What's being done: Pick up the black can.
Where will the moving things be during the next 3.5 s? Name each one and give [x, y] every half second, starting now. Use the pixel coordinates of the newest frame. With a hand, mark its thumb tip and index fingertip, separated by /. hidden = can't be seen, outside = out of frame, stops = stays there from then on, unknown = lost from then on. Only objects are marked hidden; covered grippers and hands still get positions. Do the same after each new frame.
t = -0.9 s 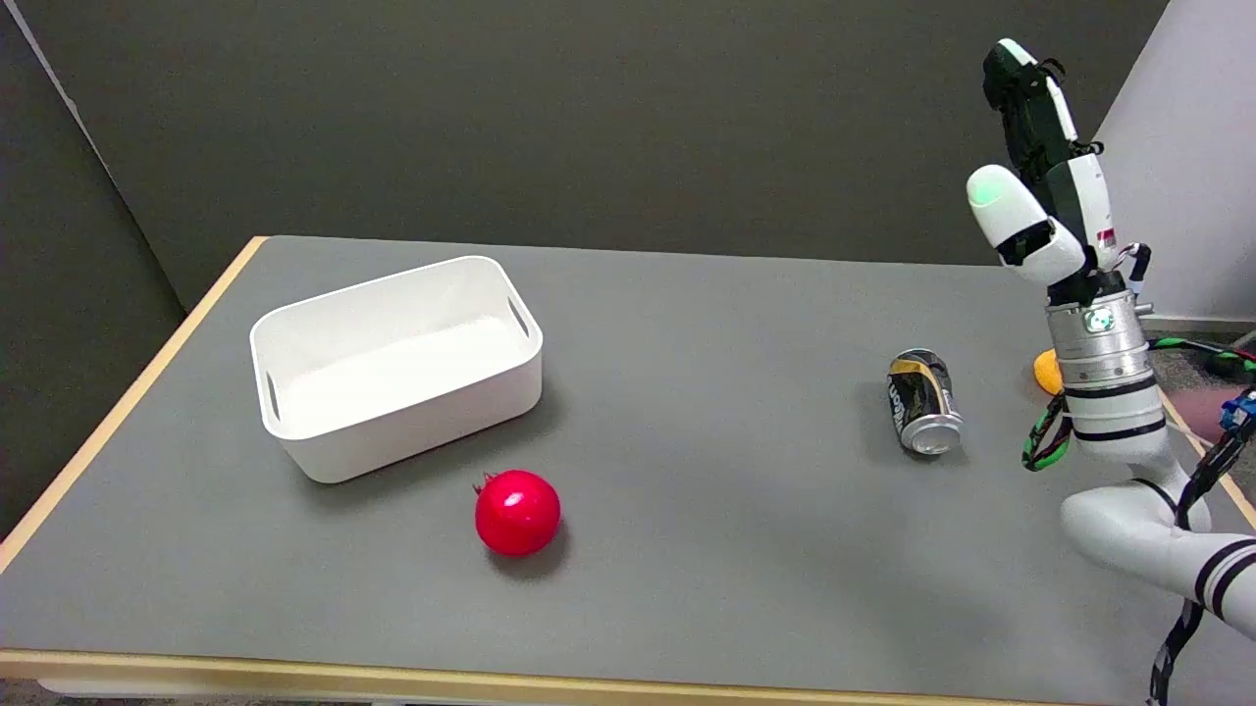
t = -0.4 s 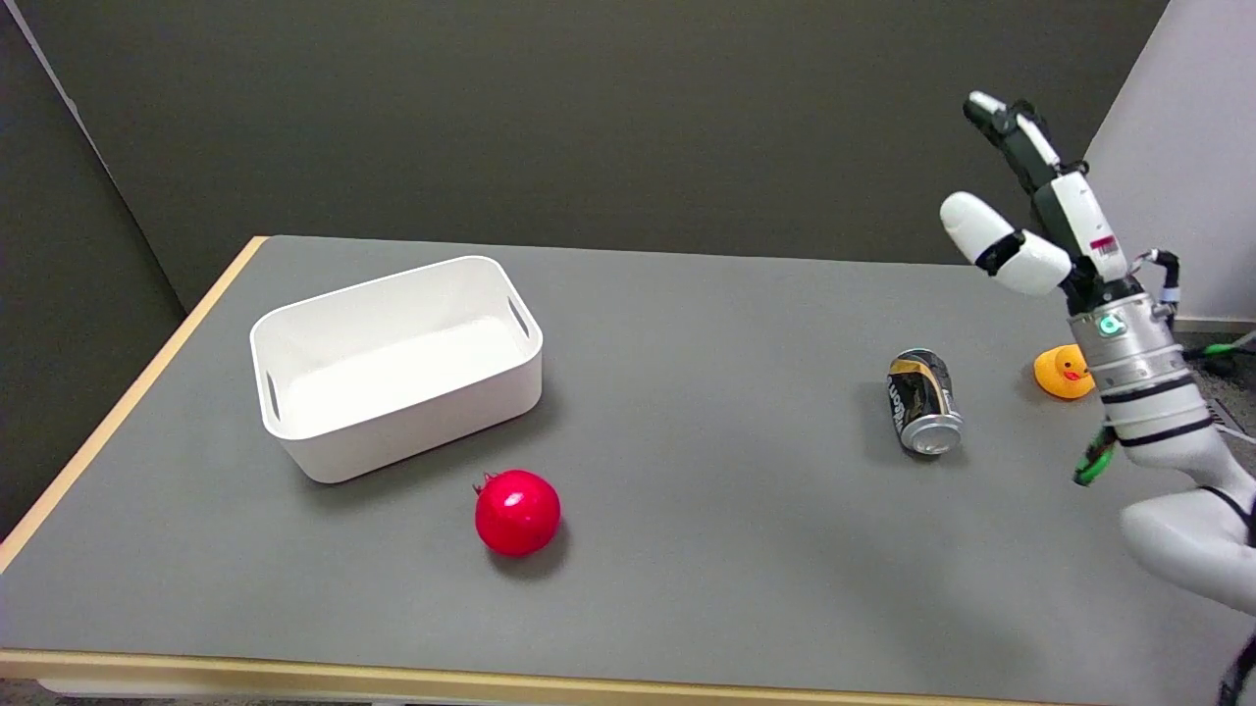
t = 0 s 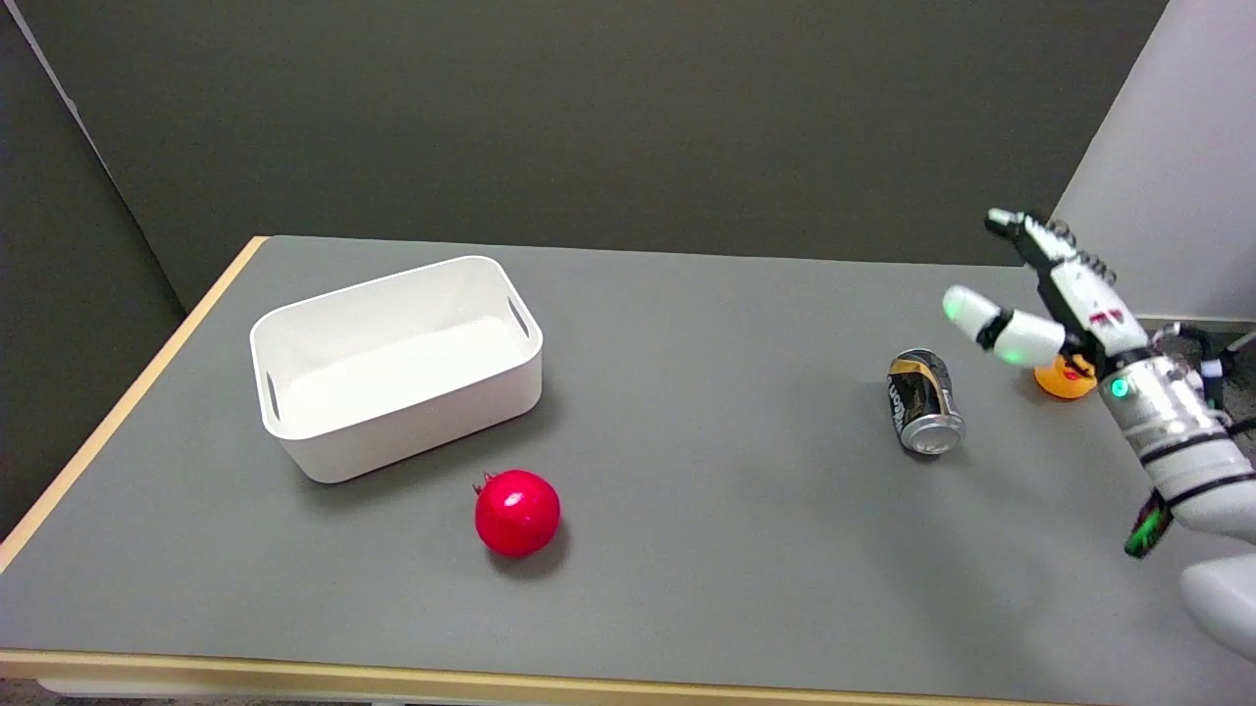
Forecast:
five-fingered robot hand: [950, 298]/[989, 218] [958, 398]/[987, 310] [963, 384]/[996, 293] [936, 393]/[981, 312] [887, 408]/[932, 341] [880, 416]/[930, 349] [881, 425]/[930, 351] [893, 431]/[934, 347]

